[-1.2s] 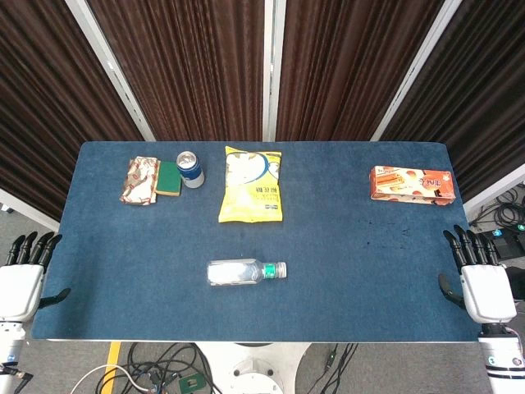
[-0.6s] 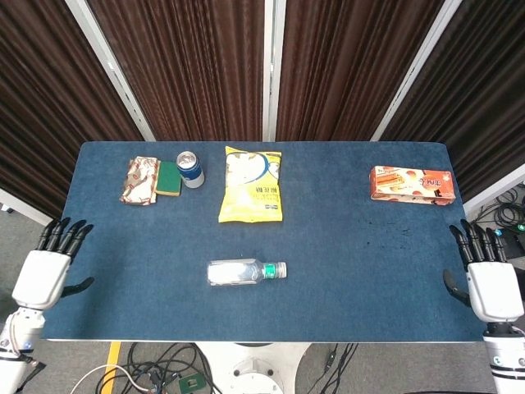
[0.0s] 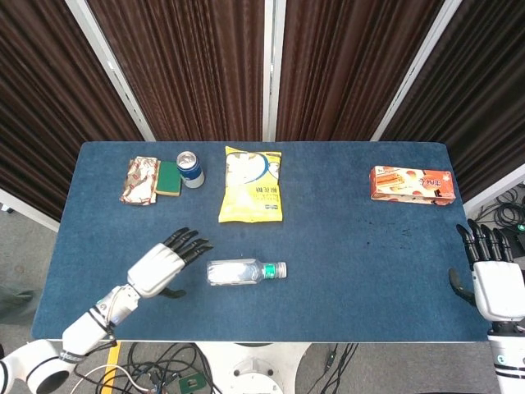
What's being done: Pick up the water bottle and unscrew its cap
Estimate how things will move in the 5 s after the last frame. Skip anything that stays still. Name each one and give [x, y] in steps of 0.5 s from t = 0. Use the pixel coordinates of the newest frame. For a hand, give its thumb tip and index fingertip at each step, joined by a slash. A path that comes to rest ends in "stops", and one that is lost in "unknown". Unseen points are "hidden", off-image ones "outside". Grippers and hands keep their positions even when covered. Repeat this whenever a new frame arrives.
clear plastic water bottle: [243, 272] [243, 272] [243, 271] [243, 270] [250, 262] [258, 256] stops
white bottle cap: [282, 270] [282, 270] [282, 271] [283, 270] [294, 258] [302, 250] stops
left robot hand: [185, 292]/[212, 246] [218, 297]/[243, 253] [227, 288]/[248, 252] [231, 283]/[246, 254] [241, 276]/[253, 246] [248, 270]/[259, 240] stops
right robot hand: [451, 269]/[457, 225] [450, 271]/[456, 226] [450, 272]/[456, 228] [444, 271]/[449, 227] [384, 270]/[378, 224] [334, 274]/[320, 231] [318, 276]/[302, 235] [317, 278]/[300, 237] stops

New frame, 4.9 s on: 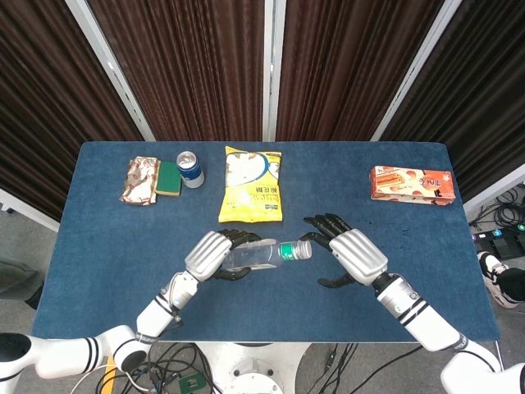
clear plastic water bottle: [261, 254] [262, 254] [262, 254] [262, 254] [263, 254] [265, 255] [265, 255] [264, 254] [258, 254] [220, 248] [215, 246]
white bottle cap: [305, 250] [307, 250] [308, 250] [307, 250] [308, 250] [310, 251] [310, 250] [312, 247] [320, 240] [343, 248] [330, 255]
left robot hand: [251, 268]/[262, 239] [252, 269]/[262, 239] [252, 268]/[263, 238] [251, 268]/[262, 238] [252, 268]/[263, 239] [253, 269]/[265, 240] [253, 269]/[265, 240] [252, 269]/[263, 239] [245, 268]/[256, 238] [207, 263]/[218, 235] [171, 258]/[179, 209]
right robot hand: [318, 281]/[300, 239] [319, 279]/[302, 236] [322, 280]/[306, 238] [321, 282]/[303, 239] [319, 276]/[302, 236] [316, 266]/[300, 232] [315, 260]/[303, 236] [316, 257]/[306, 235] [324, 250]/[314, 229] [346, 258]/[338, 237] [336, 263]/[326, 244]

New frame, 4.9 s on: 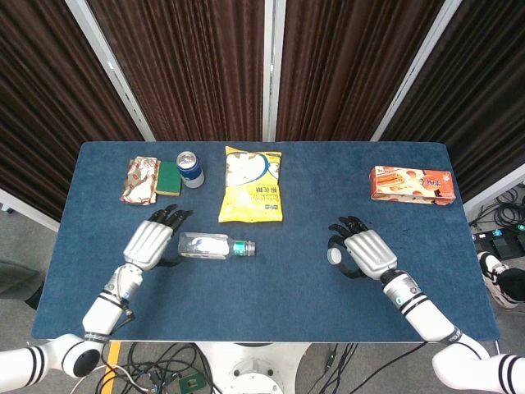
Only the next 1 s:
white bottle cap: [334, 256] [316, 249] [308, 251]
left robot hand: [181, 260]/[193, 212] [128, 250]/[126, 200] [66, 260]/[47, 214]
right robot hand: [339, 264]/[329, 246] [326, 259]/[312, 236] [381, 245]/[376, 204]

